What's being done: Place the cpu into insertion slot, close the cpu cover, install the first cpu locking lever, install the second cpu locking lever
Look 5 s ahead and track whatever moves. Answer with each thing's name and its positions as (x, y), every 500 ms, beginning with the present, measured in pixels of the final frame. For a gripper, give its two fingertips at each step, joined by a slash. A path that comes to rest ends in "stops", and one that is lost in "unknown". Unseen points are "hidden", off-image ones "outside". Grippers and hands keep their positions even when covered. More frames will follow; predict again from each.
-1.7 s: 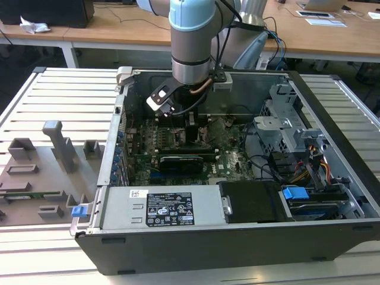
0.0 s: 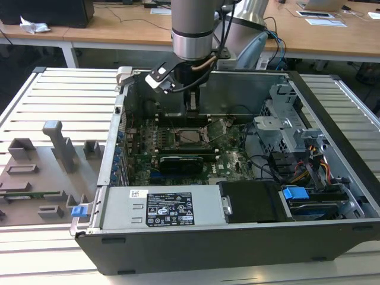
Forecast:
gripper: (191, 123)/(191, 123) (191, 118)/(191, 118) (191, 116)/(191, 116) (191, 116)/(191, 115) (195, 116)/(195, 116) (208, 116)/(208, 116) (216, 117)/(216, 116) (224, 117)/(224, 117) (231, 117)/(231, 117) (239, 117)/(239, 117) (241, 119)/(241, 118)

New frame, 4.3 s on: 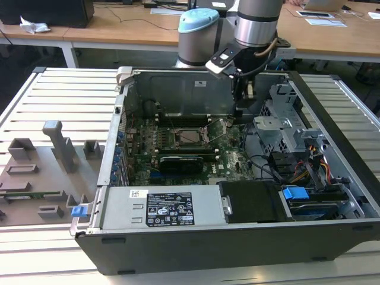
metal cpu socket cover: (216, 130) (216, 130) (216, 130) (216, 130) (215, 130) (215, 130) (214, 129) (213, 129) (211, 128) (207, 128) (205, 127)
gripper: (237, 117)/(237, 117) (242, 117)/(242, 117) (240, 120)/(240, 120) (239, 122)/(239, 122) (237, 125)/(237, 125) (232, 127)/(232, 127) (227, 126)/(227, 126) (225, 126)/(224, 126) (221, 126)/(221, 126) (217, 126)/(217, 126) (214, 126)/(214, 126)

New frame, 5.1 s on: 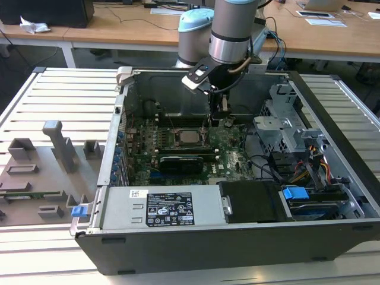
metal cpu socket cover: (205, 127) (200, 128) (195, 131) (190, 136) stops
gripper: (213, 126)/(213, 126) (210, 126)/(210, 126) (207, 126)/(207, 126) (205, 126)/(205, 126) (201, 126)/(201, 126) (198, 126)/(198, 126) (194, 127)/(194, 127) (185, 130)/(185, 130) (179, 134)/(179, 134) stops

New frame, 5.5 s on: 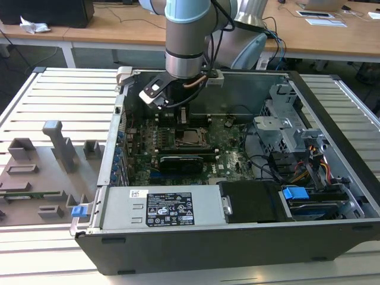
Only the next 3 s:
gripper: (179, 136)/(179, 136) (183, 136)/(183, 136) (191, 136)/(191, 136) (192, 131)/(192, 131) (193, 126)/(192, 126) (193, 120)/(193, 120) (194, 116)/(194, 116)

